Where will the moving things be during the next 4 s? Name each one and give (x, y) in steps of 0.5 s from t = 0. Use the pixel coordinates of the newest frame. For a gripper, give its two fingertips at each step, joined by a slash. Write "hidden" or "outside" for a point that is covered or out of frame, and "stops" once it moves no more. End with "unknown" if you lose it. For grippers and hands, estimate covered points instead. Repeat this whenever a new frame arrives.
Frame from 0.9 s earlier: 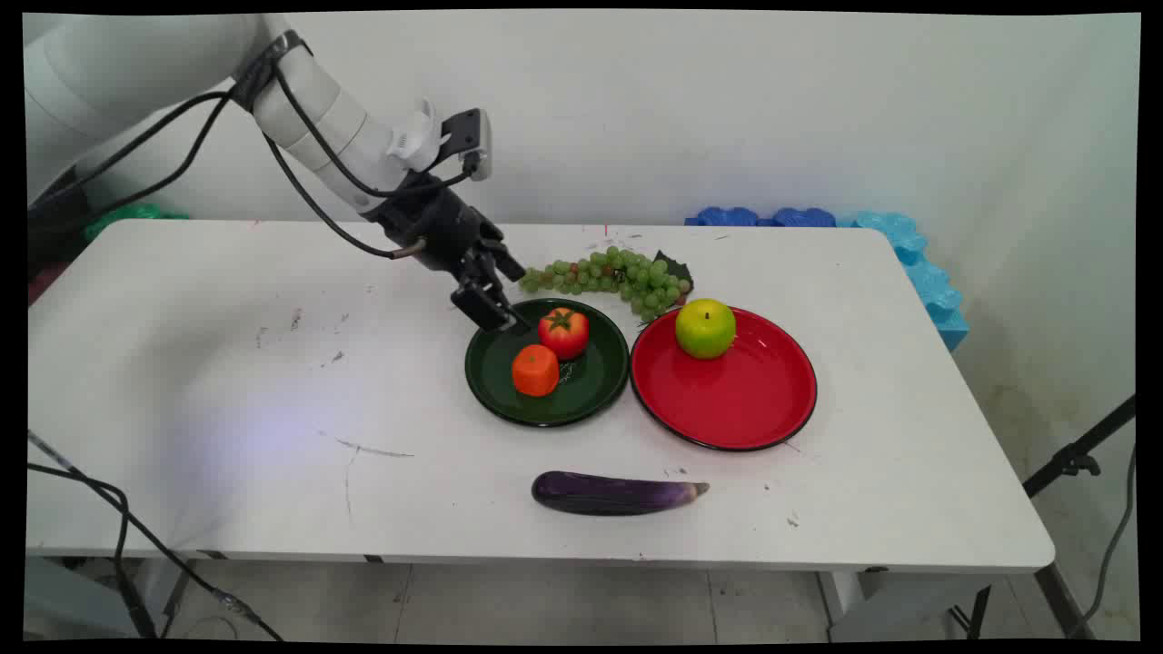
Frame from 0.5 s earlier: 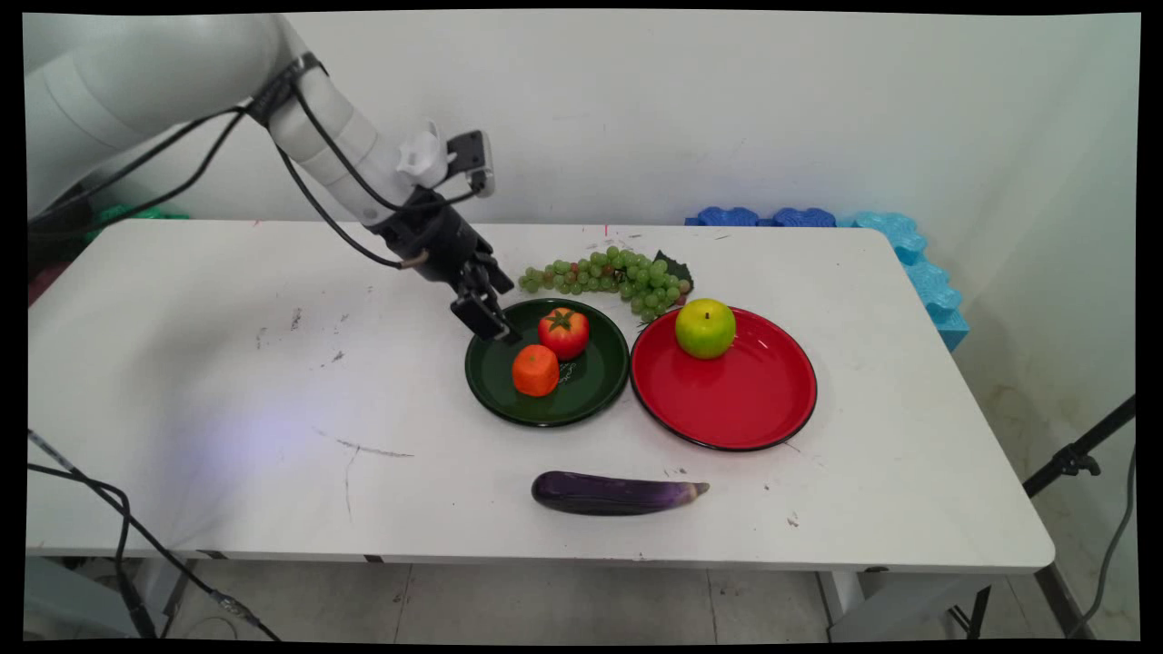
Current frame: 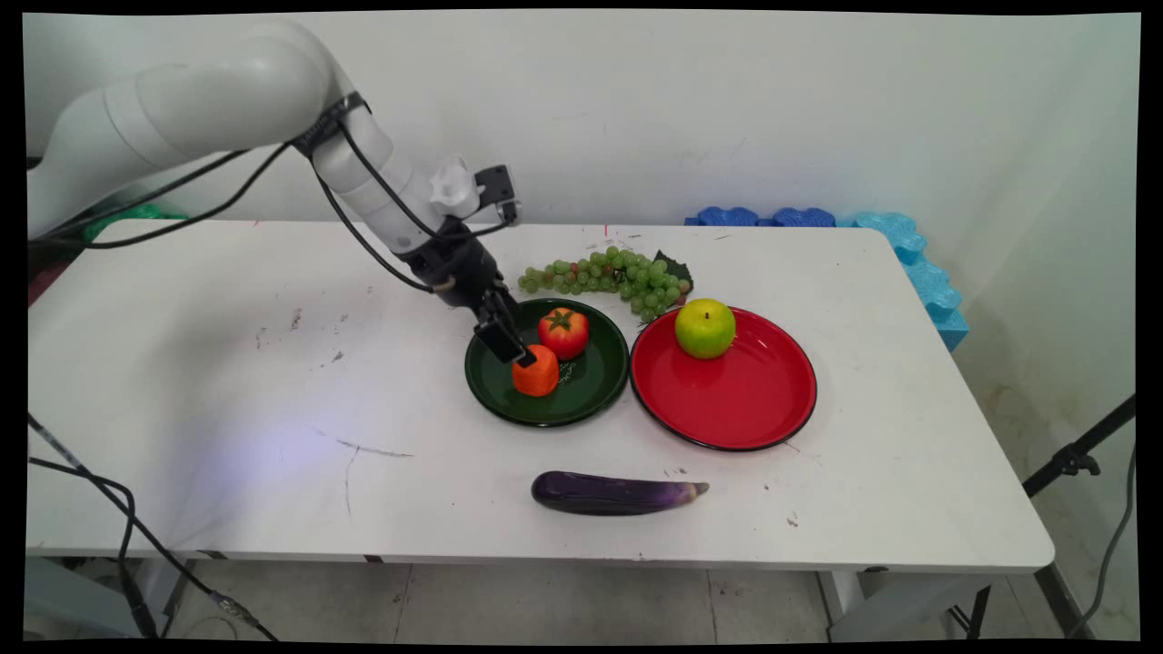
orange carrot chunk: (534, 371) (536, 371) (538, 371) (545, 363) (561, 338) (588, 330) (616, 365) (625, 405) (624, 439)
black robot gripper: (529, 362)/(523, 325) (534, 367)/(529, 335) (540, 372)/(536, 344) (549, 368)/(545, 343) (566, 344)/(561, 320) (593, 335)/(587, 312) (621, 370)/(614, 345) (629, 413)/(623, 386) (628, 450)/(622, 422)

